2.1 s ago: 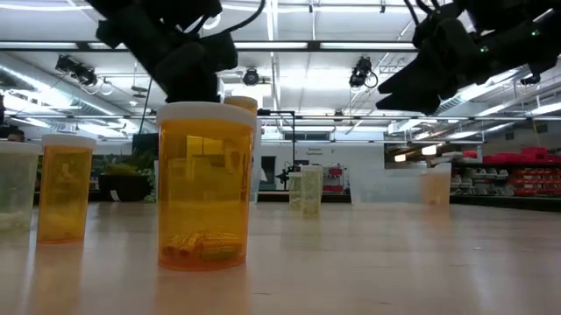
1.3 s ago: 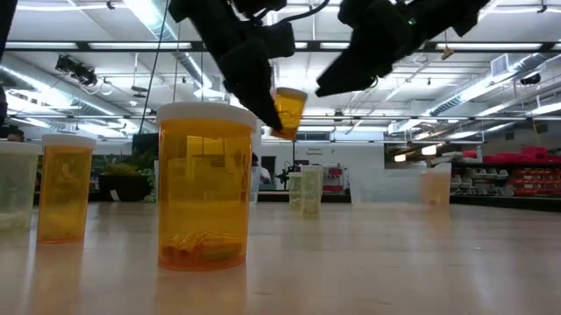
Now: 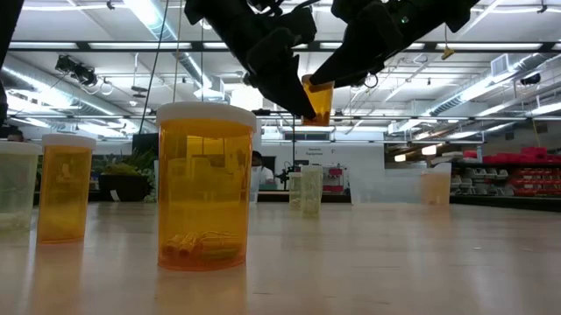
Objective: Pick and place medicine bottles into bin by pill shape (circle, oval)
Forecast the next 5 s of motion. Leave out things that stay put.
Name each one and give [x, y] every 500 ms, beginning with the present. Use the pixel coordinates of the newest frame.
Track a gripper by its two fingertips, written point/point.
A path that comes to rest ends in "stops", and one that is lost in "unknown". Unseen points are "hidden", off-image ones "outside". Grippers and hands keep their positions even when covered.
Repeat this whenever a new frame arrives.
small amber pill bottle: [317, 101] [317, 101] [324, 106] [349, 108] [367, 118] [374, 134] [374, 151] [374, 169] [377, 186] stops
robot's left gripper: [308, 117]/[310, 115] [308, 117]/[310, 115] [300, 121]/[302, 120] [283, 105]/[286, 103] [279, 110]/[281, 108] [264, 118]/[264, 116] [269, 108]/[267, 105] [265, 110]/[263, 108] [265, 110]/[262, 108] [266, 109]/[263, 106] [228, 114]/[221, 111]
robot's right gripper: [311, 84]/[309, 91] [311, 85]/[310, 91] [318, 95]/[317, 98] [343, 88]/[340, 92] [365, 110]/[367, 106] [367, 121]/[371, 118] [366, 139]/[373, 137] [364, 164]/[372, 164] [366, 175]/[375, 175] [366, 176]/[377, 176] [370, 158]/[381, 158]

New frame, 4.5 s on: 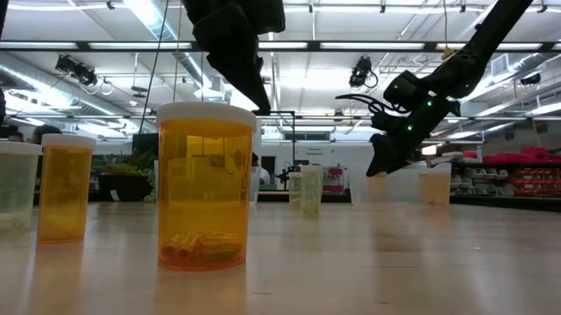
clear pill bottle: [296, 191] [296, 191] [296, 191] [296, 191] [296, 191] [296, 191] [296, 191] [296, 186] [275, 158] [255, 134] hidden
robot's left gripper: [266, 109]/[263, 106] [228, 114]/[221, 111] [251, 101]/[244, 95] [272, 140]/[272, 141] [285, 164]/[288, 166] [285, 174]/[292, 174] [298, 174]/[304, 175] [297, 175]/[300, 176] [282, 138]/[285, 137] [246, 128]/[249, 129] [235, 152]/[239, 152]
robot's right gripper: [366, 176]/[377, 176] [370, 158]/[381, 158] [359, 120]/[367, 126] [352, 101]/[358, 108] [374, 44]/[379, 52] [380, 44]/[383, 52] [379, 46]/[382, 54] [379, 46]/[382, 54] [382, 53]/[385, 61] stops

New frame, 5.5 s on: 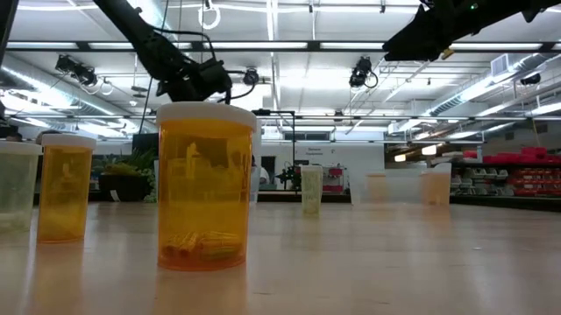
clear pill bottle: [311, 190] [311, 190] [311, 190] [311, 190] [311, 190] [311, 190] [311, 190] [312, 189] [312, 188] [305, 174] [286, 136]
robot's left gripper: [226, 167]/[232, 168] [220, 173]/[226, 173] [218, 173]/[226, 174] [220, 164]/[229, 165] [248, 153]/[254, 150] [265, 162]/[266, 156] [295, 164]/[298, 159] [313, 156]/[319, 152] [318, 171]/[323, 169] [313, 157]/[316, 155] [281, 123]/[285, 120]

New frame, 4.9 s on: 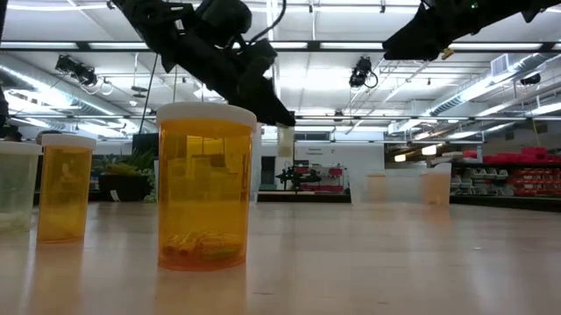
robot's left gripper: [289, 125]/[292, 123] [250, 140]/[254, 139] [238, 151]/[244, 150] [236, 173]/[242, 173] [238, 171]/[244, 171] [241, 171]/[247, 172] [238, 175]/[244, 176] [240, 170]/[248, 172] [244, 149]/[249, 148] [202, 145]/[193, 136] [116, 145]/[97, 133]

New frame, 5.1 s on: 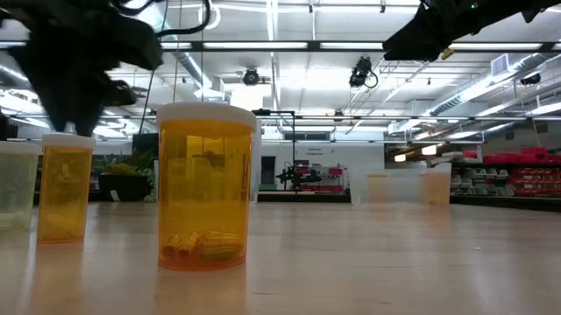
wide clear pill bottle: [11, 187] [11, 187] [11, 187] [11, 187] [28, 185] hidden hidden hidden hidden hidden hidden
robot's left gripper: [85, 141]/[62, 130] outside [9, 165]/outside [24, 167]/outside [38, 168]/[6, 166] [85, 138]/[66, 134] [168, 125]/[162, 122] [203, 131]/[200, 129] [209, 136]/[210, 134] [182, 157]/[185, 157] [173, 164]/[177, 165]

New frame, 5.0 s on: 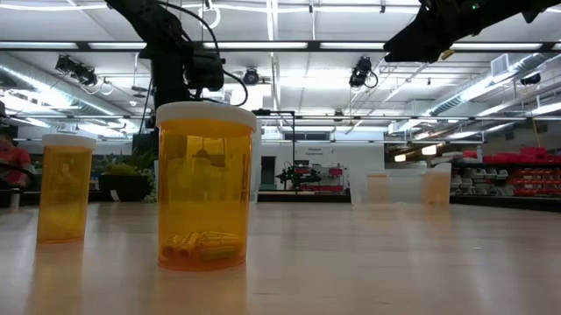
slim amber pill bottle: [65, 189] [65, 189] [65, 189] [65, 189] [65, 189] [65, 189] [65, 189] [65, 189] [65, 189] [67, 187] [160, 153]
robot's left gripper: [173, 164]/[177, 165] [171, 175]/[174, 177] [169, 175]/[173, 177] [182, 162]/[186, 163] [210, 144]/[208, 135] [184, 133]/[167, 123] [95, 124]/[42, 115] [79, 174]/[4, 177] [92, 165]/[18, 165] [89, 165]/[48, 165] [166, 140]/[147, 139]

